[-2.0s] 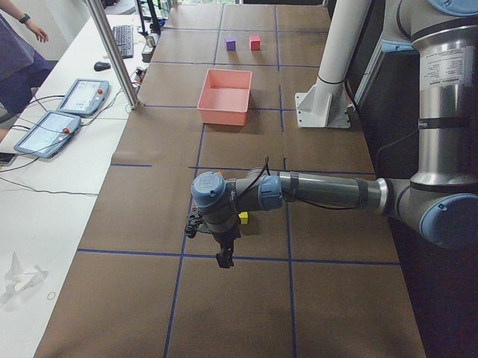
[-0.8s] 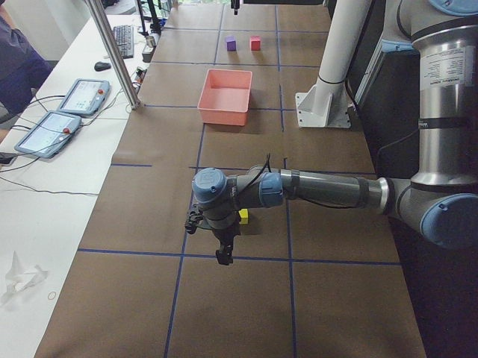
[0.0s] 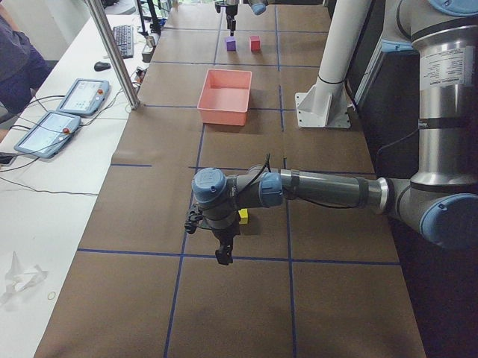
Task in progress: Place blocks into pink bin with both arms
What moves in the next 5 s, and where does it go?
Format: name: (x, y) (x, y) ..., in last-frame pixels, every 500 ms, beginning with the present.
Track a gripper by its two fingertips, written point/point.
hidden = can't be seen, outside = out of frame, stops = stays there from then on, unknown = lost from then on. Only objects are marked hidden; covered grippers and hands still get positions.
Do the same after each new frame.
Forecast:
purple block: (231, 43) (231, 43) (229, 44) (226, 46) (219, 48) (217, 55) (227, 73) (231, 82) (236, 91) stops
robot's left gripper: (230, 261)/(237, 236) (230, 261)/(237, 236) (230, 261)/(237, 236) (230, 261)/(237, 236) (230, 260)/(237, 235) (228, 257)/(236, 231) (227, 255)/(235, 230) (216, 241)/(226, 218) (195, 224)/(209, 202) (197, 202)/(210, 182) (209, 187)/(217, 168)
robot's right gripper: (233, 36)/(230, 30) (234, 44)/(231, 37) (235, 49)/(232, 42) (230, 50)/(227, 45) (219, 51)/(218, 46) (216, 60)/(218, 55) (228, 78)/(230, 72) (230, 79)/(234, 70) (221, 63)/(224, 54) (215, 34)/(213, 26) (223, 8)/(218, 1)

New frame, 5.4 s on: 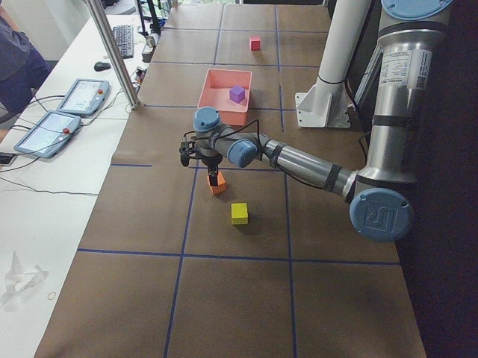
orange block: (217, 183) (217, 183) (216, 183) (216, 183) (215, 183) (211, 168) (204, 144) (206, 116) (215, 86) (220, 90) (224, 96)
robot's left gripper: (215, 185)/(214, 166) (219, 183)/(214, 167) (219, 184)/(214, 168) (220, 189)/(215, 173) (224, 192)/(220, 177) (223, 187)/(221, 176) (214, 159)/(213, 150) (210, 116)/(210, 107) (222, 94)/(222, 85) (228, 95)/(228, 82) (229, 97)/(229, 84)
robot's right gripper: outside outside outside outside outside outside outside outside outside outside (249, 8)/(246, 3)

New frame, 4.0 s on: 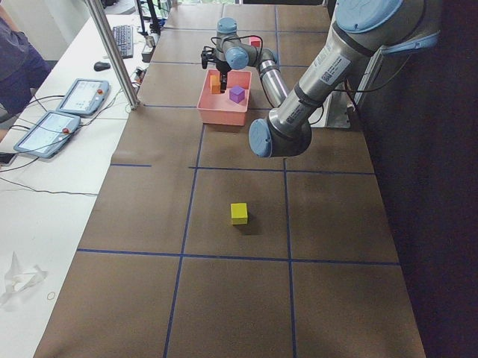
red block: (255, 43) (255, 43) (255, 43) (255, 43) (255, 43) (255, 43) (255, 43) (255, 42) (246, 47) (237, 52) (228, 58)
orange block: (216, 84) (220, 90) (224, 96) (227, 101) stops
robot's left gripper: (223, 93)/(223, 84) (228, 95)/(228, 82) (229, 97)/(229, 84) (229, 97)/(229, 84) (229, 99)/(229, 86) (229, 99)/(229, 86) (229, 100)/(230, 87) (228, 106)/(230, 94) (217, 122)/(223, 110) (202, 152)/(213, 138) (207, 177)/(220, 162)
robot's right gripper: outside outside (249, 9)/(246, 4) (252, 26)/(250, 21) (256, 36)/(253, 30) (257, 42)/(255, 36) (257, 47)/(254, 40) (256, 47)/(254, 43) (251, 45)/(249, 41) (238, 49)/(238, 44) (227, 65)/(230, 58)

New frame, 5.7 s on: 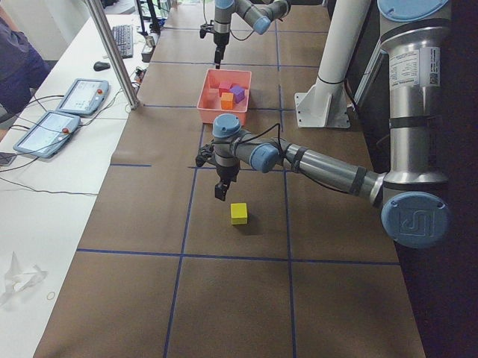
yellow block: (239, 213) (239, 213) (239, 213) (239, 213) (238, 207) (234, 187) (229, 167) (223, 130) (226, 111) (234, 110) (237, 111)
robot's left gripper: (223, 199)/(234, 182) (234, 213)/(239, 193) (238, 218)/(238, 198) (240, 223)/(240, 204) (238, 223)/(238, 206) (239, 214)/(239, 202) (234, 185)/(235, 174) (219, 136)/(219, 126) (225, 102)/(224, 94) (229, 96)/(228, 84) (225, 109)/(228, 97)
robot's right gripper: (219, 70)/(223, 61) (215, 53)/(216, 44) (216, 40)/(215, 32) (217, 37)/(216, 29) (219, 37)/(218, 29) (220, 34)/(219, 26) (227, 17)/(223, 10) (241, 3)/outside outside stops

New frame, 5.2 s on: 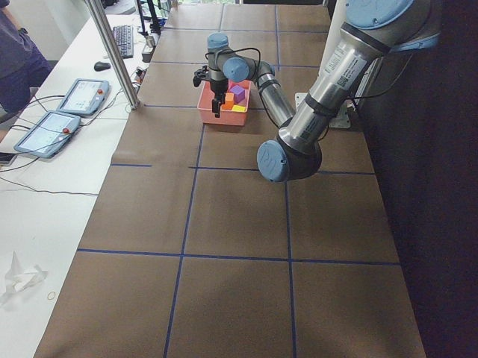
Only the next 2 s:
robot's left gripper: (218, 118)/(223, 106) (189, 157)/(201, 142) (187, 223)/(202, 201) (216, 274)/(226, 247) (219, 281)/(229, 254)

